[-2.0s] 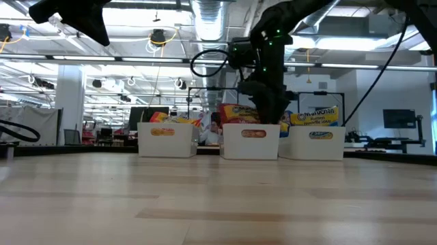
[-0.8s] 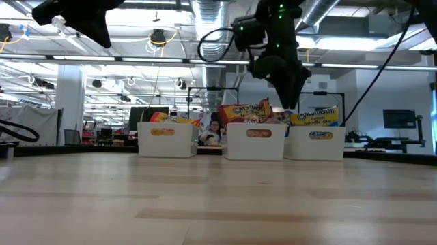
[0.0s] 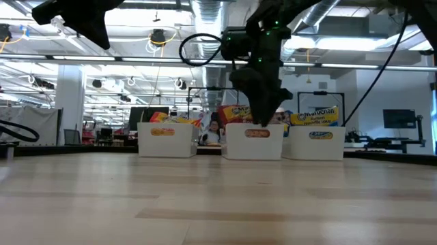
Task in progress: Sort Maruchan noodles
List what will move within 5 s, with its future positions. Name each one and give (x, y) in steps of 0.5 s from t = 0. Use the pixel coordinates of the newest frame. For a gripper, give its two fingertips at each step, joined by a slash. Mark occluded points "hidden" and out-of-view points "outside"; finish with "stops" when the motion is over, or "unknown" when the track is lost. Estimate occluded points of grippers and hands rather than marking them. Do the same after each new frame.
robot's left gripper: (111, 47)/(111, 47) (111, 47)/(111, 47) (115, 43)/(115, 43) (117, 43)/(117, 43) (119, 42)/(119, 42) (116, 45)/(116, 45) (117, 45)/(117, 45) (118, 44)/(118, 44) (118, 44)/(118, 44) (115, 46)/(115, 46) (116, 33)/(116, 33)
robot's right gripper: (258, 124)/(267, 126) (253, 113)/(263, 117) (263, 42)/(269, 54) (366, 8)/(357, 30) outside outside outside outside outside outside (431, 85)/(430, 86)

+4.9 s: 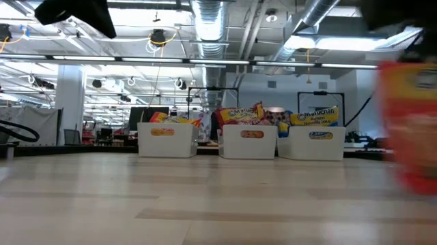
orange chicken ramen packet: (427, 128) (266, 76) (215, 41) (209, 47) (211, 36) (214, 25) (218, 26) (216, 22) (224, 18) (231, 16) (230, 18)
robot's left gripper: (116, 36)/(116, 36) (115, 32)/(115, 32) (97, 53)/(101, 51) (132, 43)/(137, 39) (169, 13)/(169, 4) (180, 15)/(180, 3) (193, 20)/(192, 7) (191, 12)/outside (205, 24)/(202, 9) (218, 13)/outside (215, 8)/(215, 8)
robot's right gripper: outside (284, 54)/(284, 55) (231, 23)/(231, 24) (220, 32)/(220, 32) (219, 14)/(219, 14) (225, 6)/(225, 7) (230, 3)/(230, 4) (231, 3)/(231, 4) (229, 4)/(229, 5) (229, 6)/(229, 7) (228, 3)/(227, 9)

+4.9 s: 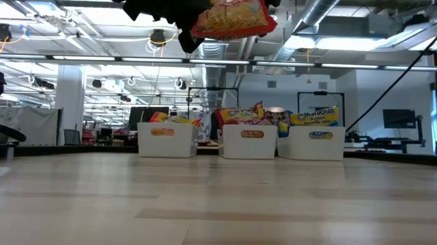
orange chicken ramen packet: (233, 14) (218, 34) (182, 74) (175, 99) (170, 109) (166, 117) (167, 115) (167, 114) (167, 114) (166, 116) (165, 118)
robot's left gripper: (215, 9)/(215, 8) (203, 24)/(203, 24) (174, 60)/(174, 60) (166, 87)/(166, 87) (159, 111)/(159, 111) (154, 118)/(156, 116) (161, 109)/(166, 101) (156, 112)/(161, 104) (158, 106)/(162, 97) (165, 88)/(168, 79) (164, 101)/(169, 93)
robot's right gripper: (228, 3)/(228, 6) (229, 1)/(229, 20) (242, 3)/(244, 21) (245, 15)/(248, 31) stops

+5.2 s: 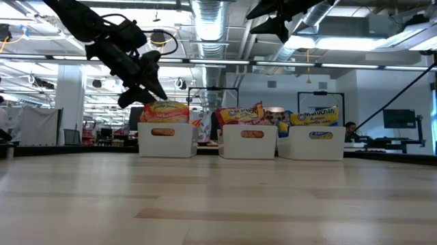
orange chicken ramen packet: (165, 119) (172, 122) (175, 121) (175, 119) (174, 117) stops
robot's left gripper: (161, 105)/(166, 98) (170, 122)/(174, 115) (172, 107)/(176, 101) (165, 75)/(168, 68) (149, 38)/(152, 31) (149, 17)/(147, 5) (111, 44)/(104, 32) (104, 72)/(96, 64) stops
robot's right gripper: (246, 18)/(250, 33) (246, 18)/(250, 33) (246, 18)/(250, 33) (249, 24)/(254, 39) (258, 21)/(262, 35) outside outside outside outside outside (365, 21)/(349, 41)

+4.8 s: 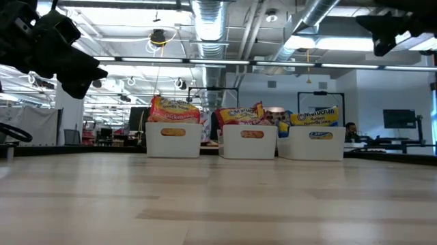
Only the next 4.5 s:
robot's right gripper: outside/(356, 21) (351, 47)/(341, 66) (351, 52)/(341, 70) stops

